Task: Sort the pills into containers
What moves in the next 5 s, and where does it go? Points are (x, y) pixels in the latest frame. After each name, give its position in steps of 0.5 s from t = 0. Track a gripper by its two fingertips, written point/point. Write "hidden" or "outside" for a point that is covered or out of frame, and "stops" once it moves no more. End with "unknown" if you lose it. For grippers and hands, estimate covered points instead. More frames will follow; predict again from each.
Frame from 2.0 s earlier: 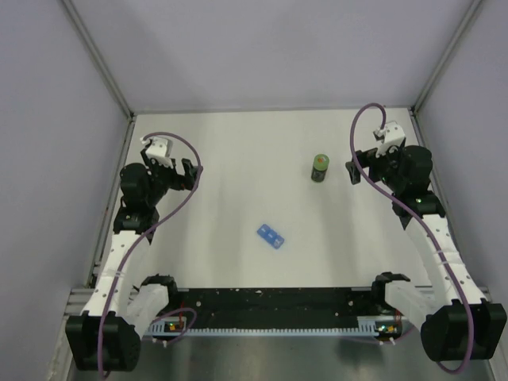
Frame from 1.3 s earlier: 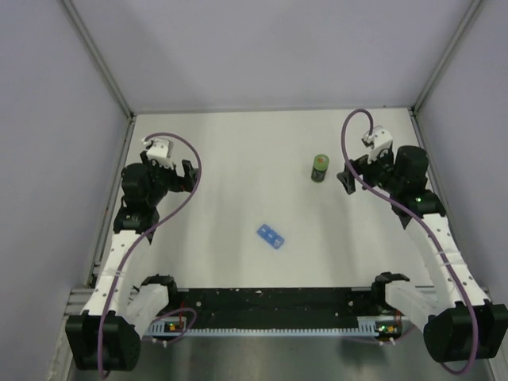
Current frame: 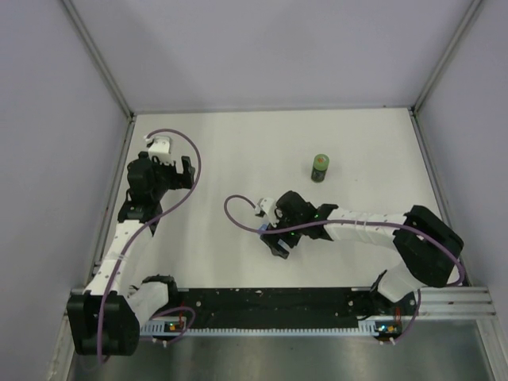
blue pill organizer: (271, 236) (271, 236) (270, 234) (267, 227) (262, 215) (258, 211) (258, 213) (259, 211) (261, 210) stops
robot's left gripper: (166, 166)/(193, 169) (166, 165)/(193, 168) (166, 165)/(193, 168) (184, 171)/(208, 181) (219, 175)/(230, 199) (245, 190)/(248, 217) (251, 196)/(253, 221) (254, 203)/(255, 215) (257, 201)/(258, 212) (258, 193)/(262, 209) (254, 184)/(263, 204)
robot's right gripper: (273, 252)/(284, 232) (272, 250)/(282, 233) (275, 244)/(281, 233) (275, 226)/(281, 216) (269, 212)/(272, 201) (267, 221)/(269, 210) (267, 221)/(269, 211) (267, 220)/(270, 210) (270, 219)/(272, 209) stops

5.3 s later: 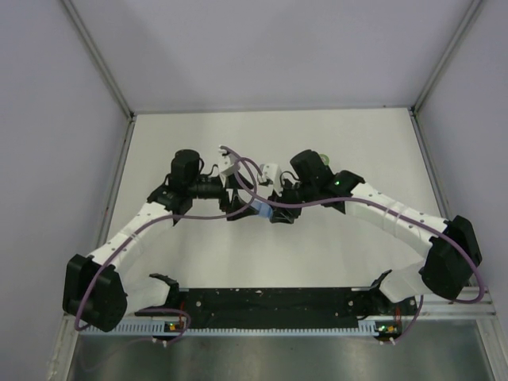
blue pill organizer: (264, 210) (262, 211) (262, 213) (263, 215) (264, 215) (264, 215) (270, 212) (283, 207) (289, 203) stops
robot's left gripper: (254, 188)/(259, 211) (253, 188)/(258, 212) (252, 183)/(262, 203) (251, 182)/(262, 199) (250, 182)/(262, 197) (249, 182)/(261, 197) (237, 171)/(252, 187) (218, 161)/(235, 176) stops
robot's right gripper: (271, 219)/(274, 208) (271, 220)/(273, 209) (271, 220)/(273, 209) (272, 223)/(274, 212) (273, 223)/(275, 212) (273, 224)/(276, 213) (276, 218)/(280, 208) (294, 216)/(299, 207) (293, 211)/(297, 202) (293, 212)/(302, 196) (295, 182)/(309, 165)

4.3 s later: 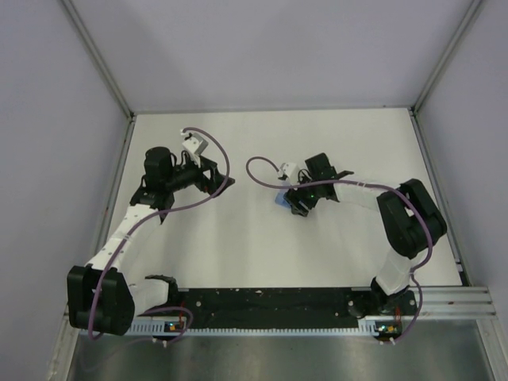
green pill bottle: hidden hidden (319, 170) (319, 170) (316, 168) (305, 162) (277, 157) (276, 157) (274, 159) (270, 163) (267, 171)
green bottle cap: hidden hidden hidden (321, 161) hidden hidden (287, 147) (287, 148) (284, 151) (279, 155) (278, 163)
robot's left gripper: (217, 165)/(234, 179) (216, 164)/(234, 179) (216, 164)/(233, 179) (216, 163)/(233, 179) (216, 164)/(233, 179) (241, 151)/(255, 169) (267, 152)/(280, 175) (271, 160)/(278, 174) (267, 167)/(274, 180) (265, 167)/(272, 180) (266, 184)/(268, 197)
robot's right gripper: (293, 211)/(301, 197) (295, 198)/(306, 181) (310, 154)/(329, 142) (312, 165)/(329, 156) (313, 170)/(324, 165) (301, 154)/(310, 148) (276, 159)/(282, 152) (275, 162)/(279, 155) (274, 163)/(282, 153) (276, 159)/(281, 153) (277, 178)/(278, 165)

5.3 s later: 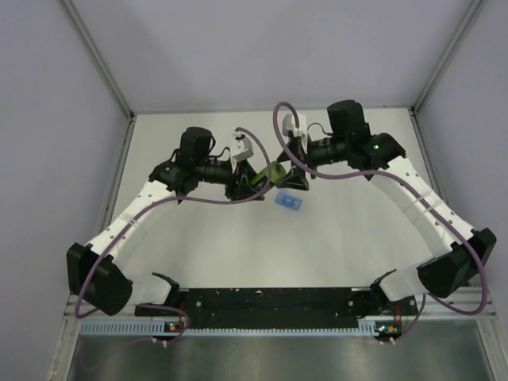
green pill bottle: (265, 178) (253, 156) (252, 155) (262, 173) (264, 177) (253, 161) (253, 161) (254, 162) (263, 174) (264, 175) (258, 167)
green bottle cap: (276, 171) (262, 148) (260, 145) (271, 166) (274, 169) (261, 152) (260, 151) (261, 154) (273, 167) (274, 168) (267, 159)
robot's left gripper: (263, 183)/(265, 196) (248, 161)/(256, 174) (247, 160)/(257, 172) (260, 179)/(263, 194) (263, 183)/(266, 197) (249, 167)/(258, 180) (247, 165)/(257, 178) (247, 168)/(256, 180) (264, 183)/(265, 198) (262, 181)/(265, 195) (253, 168)/(261, 181)
robot's right gripper: (275, 185)/(276, 162) (259, 162)/(268, 145) (255, 152)/(260, 145) (268, 175)/(268, 161) (272, 187)/(274, 156) (254, 159)/(263, 142) (253, 158)/(260, 148) (256, 158)/(261, 151) (272, 178)/(271, 162) (273, 183)/(273, 153) (254, 161)/(261, 143)

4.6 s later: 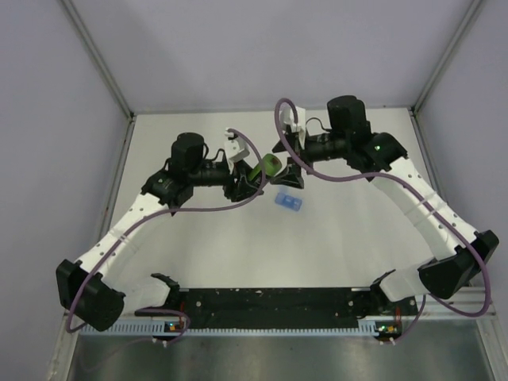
green pill bottle: (262, 171) (257, 166) (253, 160) (258, 169) (263, 178) (261, 174) (254, 163) (254, 167) (258, 184) (258, 189) (255, 188)
green bottle cap: (271, 164) (266, 157) (261, 152) (268, 161) (274, 171) (271, 167) (263, 155) (265, 153) (273, 158) hidden hidden
robot's left gripper: (259, 176)/(264, 191) (252, 168)/(260, 181) (249, 168)/(258, 180) (252, 172)/(260, 185) (264, 183)/(265, 199) (260, 180)/(263, 195) (248, 167)/(257, 179) (247, 168)/(256, 180) (257, 188)/(259, 204) (253, 187)/(257, 203) (245, 189)/(251, 203)
robot's right gripper: (270, 180)/(272, 151) (252, 160)/(259, 145) (255, 157)/(260, 148) (258, 163)/(261, 153) (275, 182)/(271, 165) (270, 178)/(271, 145) (255, 155)/(265, 143) (258, 156)/(262, 149) (275, 169)/(274, 153) (290, 164)/(294, 151) (314, 180)/(321, 172)

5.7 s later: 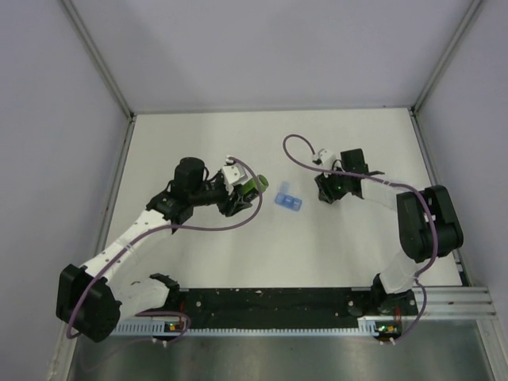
robot's right gripper: (322, 196)/(330, 189) (318, 191)/(332, 180) (286, 158)/(296, 144) (265, 179)/(271, 166) (263, 181)/(268, 171) (263, 184)/(268, 175) (264, 187)/(267, 180) (265, 189)/(268, 183) (266, 191)/(268, 185) (266, 193)/(268, 187) (269, 190)/(274, 181)

